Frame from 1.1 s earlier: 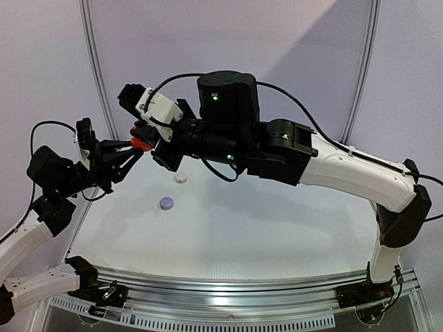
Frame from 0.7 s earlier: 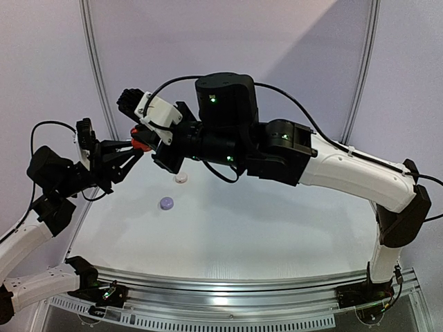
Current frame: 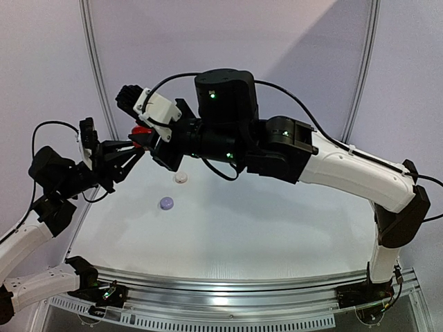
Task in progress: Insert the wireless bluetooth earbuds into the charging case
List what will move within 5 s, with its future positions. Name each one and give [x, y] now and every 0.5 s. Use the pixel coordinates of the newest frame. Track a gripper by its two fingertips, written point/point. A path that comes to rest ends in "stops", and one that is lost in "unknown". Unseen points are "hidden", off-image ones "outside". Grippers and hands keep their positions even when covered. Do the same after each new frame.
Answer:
red charging case: [141, 137] [154, 160] [154, 175] [155, 180] [156, 180] [156, 184] [156, 186] [156, 174] [179, 189] [190, 214] [192, 222]
robot's left gripper: [142, 144]/[143, 149] [146, 161]/[149, 167] [147, 173]/[148, 176] [149, 175]/[150, 178] [147, 176]/[148, 180] [148, 181]/[149, 185] [150, 182]/[151, 186] [149, 171]/[151, 176] [172, 192]/[173, 193] [185, 219]/[187, 217] [182, 224]/[194, 215]
robot's right gripper: [130, 137]/[137, 124] [133, 114]/[146, 101] [142, 156]/[149, 152] [151, 186]/[152, 185] [155, 196]/[155, 196] [144, 147]/[145, 147] [156, 184]/[156, 184] [177, 196]/[178, 195] [234, 169]/[259, 172] [256, 183]/[281, 188] [258, 183]/[284, 190]

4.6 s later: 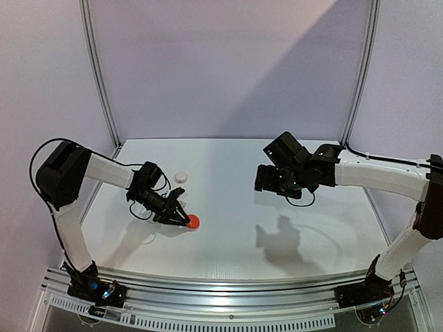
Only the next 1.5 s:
robot's left gripper: [186, 223]/[189, 221] [178, 221]/[193, 212] [131, 163]/[150, 163] [95, 186]/[115, 180]
robot's right gripper: [256, 182]/[282, 188] [263, 181]/[289, 189] [323, 176]/[344, 188] [359, 172]/[382, 186]

